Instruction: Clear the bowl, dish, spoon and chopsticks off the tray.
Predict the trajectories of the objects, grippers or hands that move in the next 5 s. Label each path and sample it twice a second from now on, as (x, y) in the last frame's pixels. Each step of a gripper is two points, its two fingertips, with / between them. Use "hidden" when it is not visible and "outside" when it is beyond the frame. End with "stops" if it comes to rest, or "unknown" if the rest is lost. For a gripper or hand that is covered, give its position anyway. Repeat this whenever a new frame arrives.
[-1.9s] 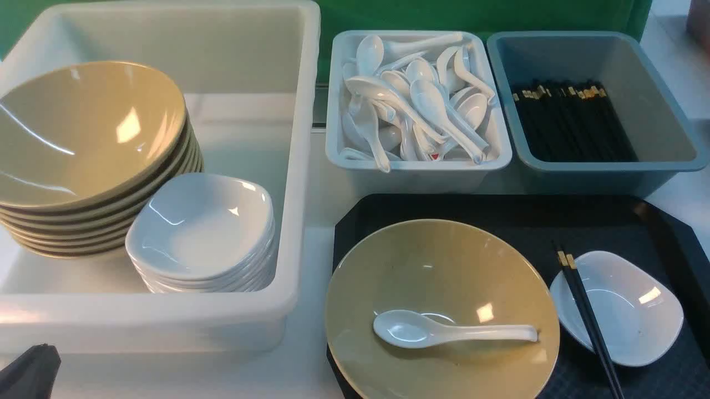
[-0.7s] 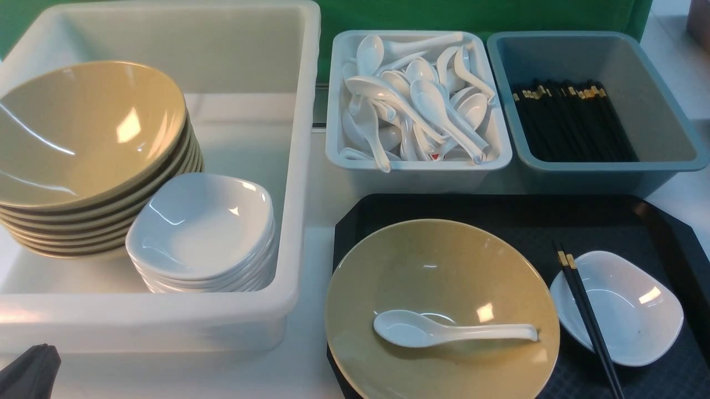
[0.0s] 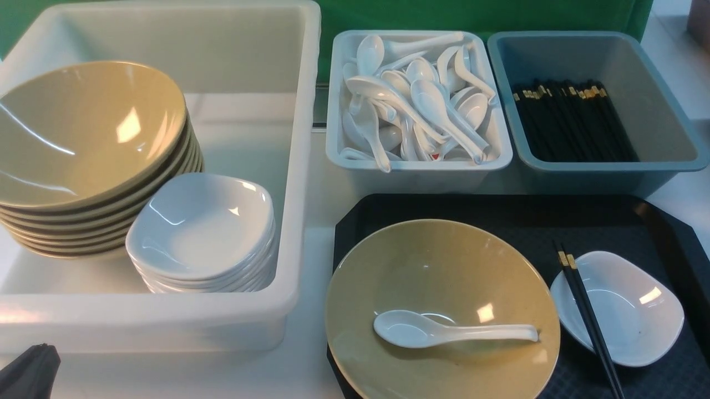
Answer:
black chopsticks with gold bands: (590, 324) (590, 324) (590, 324) (590, 324) (590, 324) (591, 324) (591, 324) (582, 244) (572, 164) (562, 84) (564, 114)
robot's left gripper: (46, 359)/(46, 359) (73, 349)/(73, 349) (83, 332)/(83, 332) (48, 248)/(48, 248) (165, 295)/(165, 295) (323, 353)/(323, 353) (326, 336)/(326, 336) (315, 329)/(315, 329) (313, 329)/(313, 329) (329, 305)/(329, 305) (280, 178)/(280, 178)
robot's right gripper: outside outside outside outside (659, 261)/(667, 258) (583, 293)/(623, 279) (568, 310)/(600, 300) (591, 284)/(604, 280) (597, 14)/(611, 12) (559, 26)/(584, 27) (497, 10)/outside

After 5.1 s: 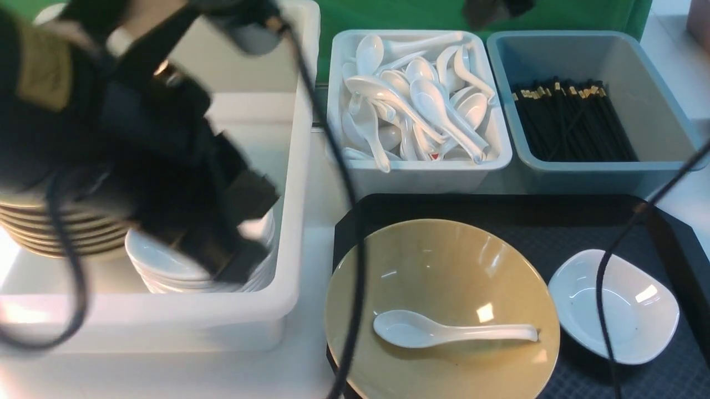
white soup spoon: (450, 330) (450, 330) (450, 330) (415, 199) (417, 53) (423, 88) stops
large tan bowl: (443, 315) (443, 315) (443, 315) (443, 315) (443, 315) (443, 315) (443, 315) (443, 315) (443, 315) (467, 305) (206, 64)
robot's left gripper: (252, 203)/(252, 203) (137, 357)/(137, 357) (177, 355)/(177, 355) (174, 342)/(174, 342) (213, 343)/(213, 343) (295, 224)/(299, 227) (372, 214)/(394, 232) (370, 214)/(391, 225) (377, 246)/(397, 257) (405, 234)/(406, 235) (67, 2)/(69, 2)
robot's right gripper: (465, 30)/(507, 2) (477, 315)/(488, 263) (467, 359)/(470, 315) (433, 194)/(438, 181) (421, 76)/(437, 71) (472, 23)/(520, 0) (598, 146)/(633, 114) (699, 267)/outside (700, 267)/outside (698, 263)/outside (642, 190)/(644, 187)

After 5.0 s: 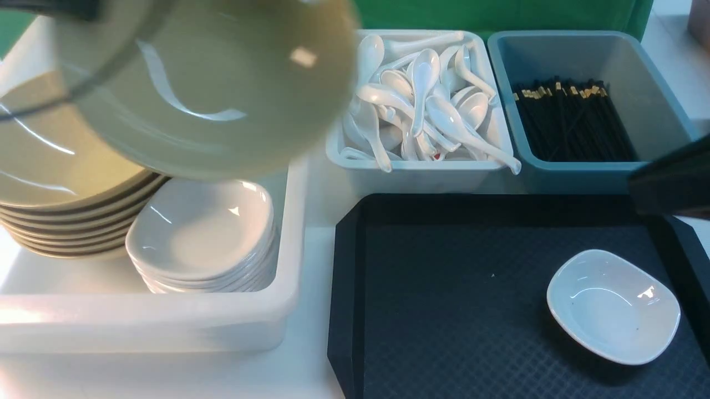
large tan bowl: (206, 64) (64, 100) (74, 122) stops
small white dish: (614, 306) (614, 306) (614, 306) (614, 306) (614, 306) (606, 316) (597, 329) (446, 142) (177, 188) (179, 207) (188, 204)
robot's left gripper: (67, 2)/(69, 2) outside outside outside/(57, 45) (441, 226)/(492, 260) (539, 268)/(585, 292) (566, 289)/(568, 290) (389, 95)/(391, 95) (122, 174)/(123, 174) (119, 187)/(153, 190) (86, 164)/(137, 171)
robot's right gripper: (642, 190)/(644, 187) (605, 184)/(607, 181) (597, 190)/(599, 186) (621, 199)/(623, 196) outside outside outside (637, 208)/(639, 205) (422, 256)/(424, 251) (421, 268)/(423, 263) (427, 266)/(429, 261)

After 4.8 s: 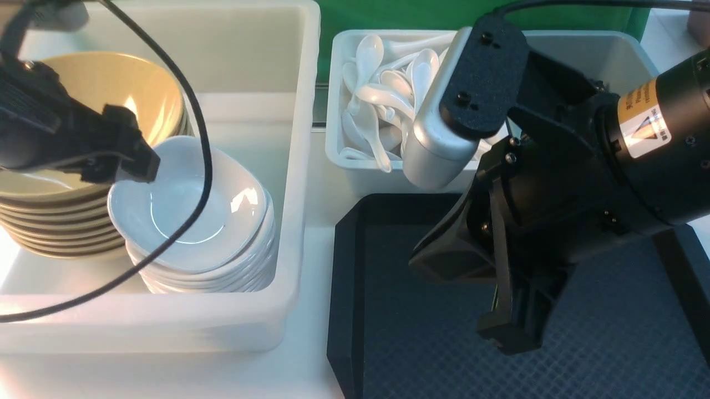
small white dish: (188, 204) (188, 204) (189, 202) (194, 201) (195, 209) (195, 209) (196, 222) stops
robot's left gripper: (89, 161)/(147, 169) (114, 197)/(127, 199) (144, 205)/(144, 205) (133, 163)/(133, 163) (157, 169)/(157, 169) (135, 166)/(135, 166) (171, 193)/(172, 194) (60, 139)/(60, 139) outside outside outside
robot's right gripper: (425, 267)/(427, 262) (430, 268)/(432, 262) (435, 274)/(437, 268) (438, 276)/(440, 270) (448, 274)/(450, 268) (447, 271)/(449, 265) (453, 278)/(455, 272) (466, 260)/(468, 253) (565, 233)/(569, 222) (629, 220)/(635, 208) (629, 219)/(637, 205)

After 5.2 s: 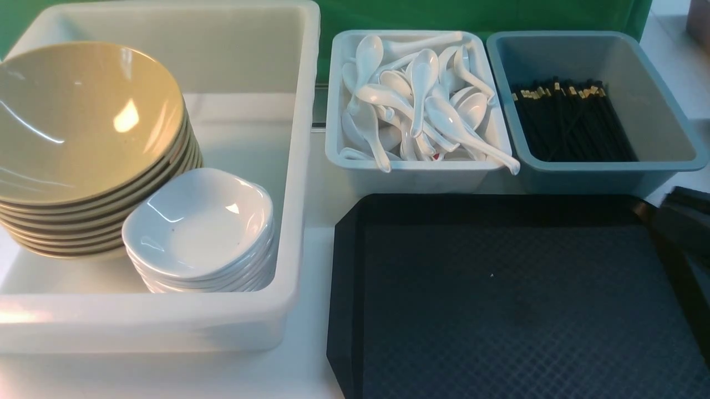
robot's left gripper: outside outside outside outside outside outside (29, 358)/(29, 358) stops
robot's right gripper: (664, 212)/(668, 207) outside outside outside stops

